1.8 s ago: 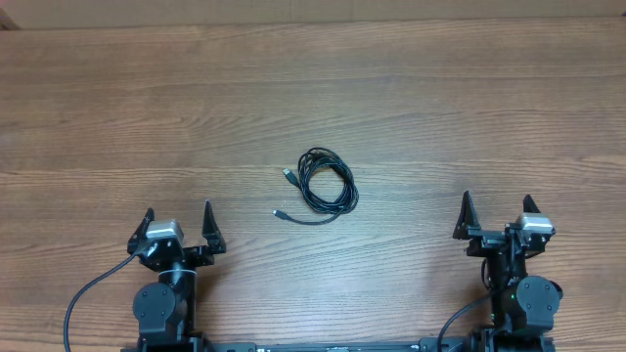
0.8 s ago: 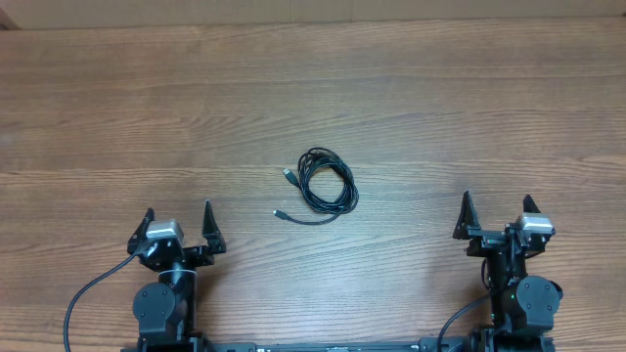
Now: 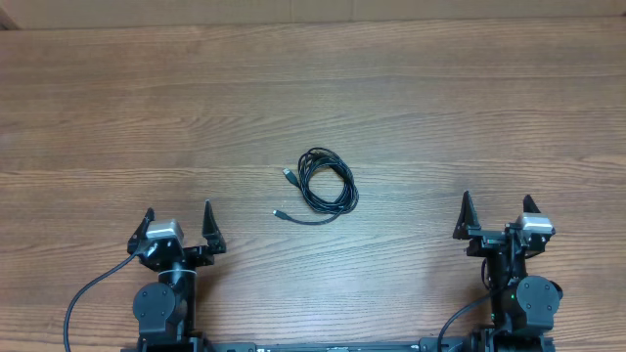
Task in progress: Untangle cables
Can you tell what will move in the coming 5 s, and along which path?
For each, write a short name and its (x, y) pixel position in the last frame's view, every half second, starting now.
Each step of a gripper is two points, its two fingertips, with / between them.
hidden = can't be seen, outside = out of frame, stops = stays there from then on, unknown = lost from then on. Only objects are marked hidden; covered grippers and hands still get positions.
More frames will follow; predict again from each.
robot's left gripper: (154, 209)/(206, 202) (154, 209)/(206, 202) (153, 209)/(206, 202) (153, 209)/(206, 202) (149, 206)/(203, 199) (140, 197)/(200, 194) (78, 231)/(161, 230) (127, 196)/(205, 220) (155, 204)/(228, 241) (157, 203)/(225, 227) (179, 193)/(234, 199)
robot's right gripper: (468, 195)/(522, 198) (468, 195)/(522, 198) (468, 195)/(522, 198) (468, 195)/(522, 198) (472, 193)/(527, 197) (494, 185)/(559, 187) (532, 222)/(615, 222) (527, 294)/(617, 278) (515, 310)/(584, 281) (521, 279)/(601, 260) (496, 158)/(545, 176)

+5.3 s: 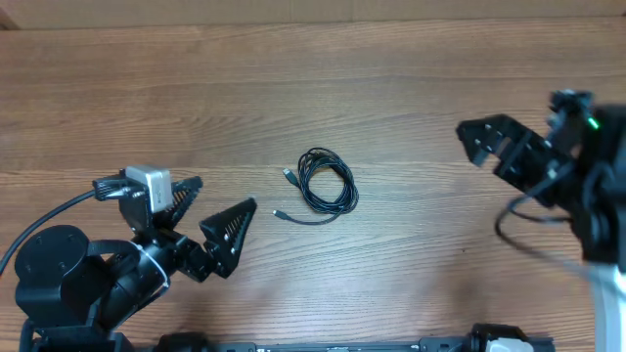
tangled black cables: (325, 186) (325, 186) (325, 186) (325, 186) (325, 186) (325, 186) (314, 191) (304, 197) stops
robot's left gripper: (204, 181)/(254, 201) (217, 178)/(263, 208) (218, 177)/(264, 209) (218, 177)/(264, 208) (218, 177)/(264, 208) (218, 175)/(263, 207) (218, 175)/(263, 207) (218, 175)/(263, 207) (215, 173)/(262, 206) (215, 175)/(263, 208) (221, 178)/(267, 214)
robot's right gripper: (454, 132)/(494, 156) (353, 191)/(389, 177) (339, 177)/(373, 163) (335, 162)/(369, 145) (339, 182)/(372, 169) (340, 183)/(368, 175) (334, 190)/(345, 185) (330, 193)/(330, 193) (318, 179)/(318, 179) (312, 173)/(347, 154) (316, 183)/(349, 165)

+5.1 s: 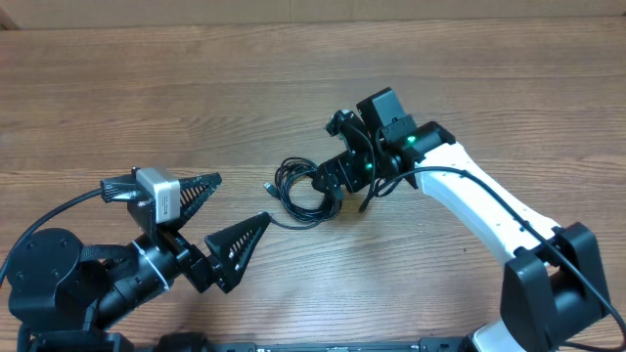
tangled black cables: (304, 194) (304, 194) (304, 194) (312, 183) (332, 190) (344, 216) (340, 235) (331, 246) (331, 246) (330, 246) (326, 230)
robot's left gripper: (221, 177)/(267, 214) (222, 178)/(267, 214) (223, 178)/(267, 214) (222, 175)/(267, 213) (220, 179)/(267, 218) (216, 193)/(265, 224) (223, 196)/(268, 223) (229, 196)/(272, 227) stops
robot's right gripper: (317, 186)/(349, 167) (316, 197)/(347, 181) (331, 198)/(331, 198) (329, 185)/(329, 185) (337, 156)/(337, 156) (349, 145)/(349, 145) (342, 171)/(383, 150) (342, 185)/(379, 179) (346, 192)/(390, 203) (329, 226)/(354, 232) (334, 224)/(334, 224)

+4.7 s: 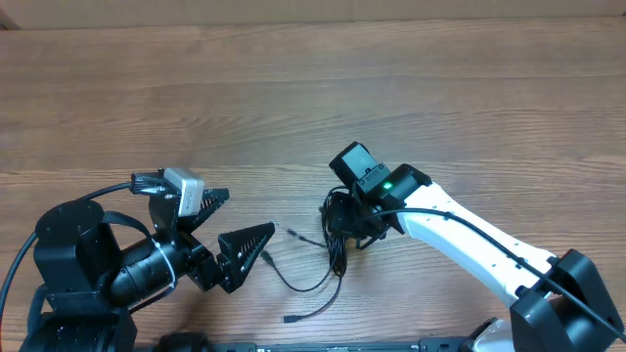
tangled black cables: (330, 245) (324, 219) (323, 203) (327, 203) (324, 218) (308, 240) (295, 237) (290, 233) (289, 235) (290, 216) (316, 189)
robot's left gripper: (229, 194)/(272, 225) (229, 194)/(272, 225) (216, 187)/(264, 217) (215, 195)/(248, 193) (231, 198)/(256, 180) (234, 199)/(256, 180) (240, 204)/(255, 189) (244, 201)/(251, 193) (247, 197)/(247, 197) stops
robot's right gripper: (338, 230)/(338, 230) (330, 217)/(330, 217) (327, 195)/(327, 195) (339, 202)/(339, 202) (332, 212)/(332, 212) (312, 252)/(312, 252) (309, 238)/(309, 238) (301, 239)/(301, 238) (299, 245)/(299, 245) (301, 203)/(302, 203) (355, 149)/(355, 149)

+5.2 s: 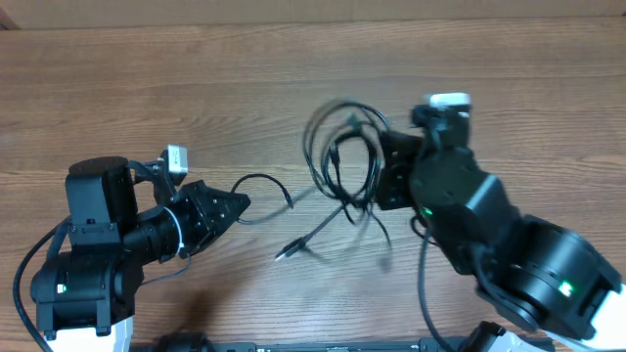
tangled black cables: (334, 181) (353, 182) (379, 173) (422, 171) (437, 172) (440, 180) (499, 210) (509, 205) stops
robot's left gripper: (247, 200)/(247, 200) (247, 204)/(247, 204) (247, 204)/(248, 204) (248, 204)/(249, 204) (202, 185)/(202, 185) (111, 196)/(122, 184) (119, 202)/(159, 166) (161, 201)/(198, 179) (164, 201)/(202, 182) stops
robot's right gripper: (391, 138)/(391, 138) (441, 136)/(441, 136) (512, 125)/(512, 125) (595, 128)/(596, 128) outside (617, 129)/(617, 129) (485, 126)/(485, 126) (461, 128)/(507, 133) (510, 157)/(550, 176) (491, 178)/(533, 187) (491, 170)/(532, 175)

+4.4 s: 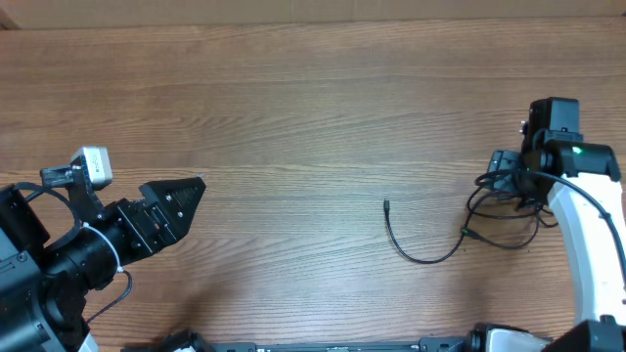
tangled black cables: (509, 205) (510, 203) (512, 201) (501, 196) (446, 176) (404, 168) (387, 175) (370, 181) (355, 186) (339, 192) (340, 193)
robot's left gripper: (165, 201)/(202, 182) (165, 201)/(202, 182) (165, 201)/(202, 182) (164, 201)/(202, 182) (164, 200)/(202, 183) (176, 206)/(217, 200) (196, 196)/(235, 218) (227, 201)/(260, 241) (235, 192)/(260, 233) (235, 193)/(255, 215) (228, 147)/(266, 178)
robot's right gripper: (493, 179)/(535, 189) (487, 171)/(528, 177) (531, 173)/(564, 183) (522, 177)/(522, 177) (478, 124)/(478, 124) (421, 109)/(421, 109) (392, 119)/(392, 119) (367, 130)/(367, 130) (336, 141)/(336, 141) (329, 141)/(329, 141) (347, 147)/(347, 147)

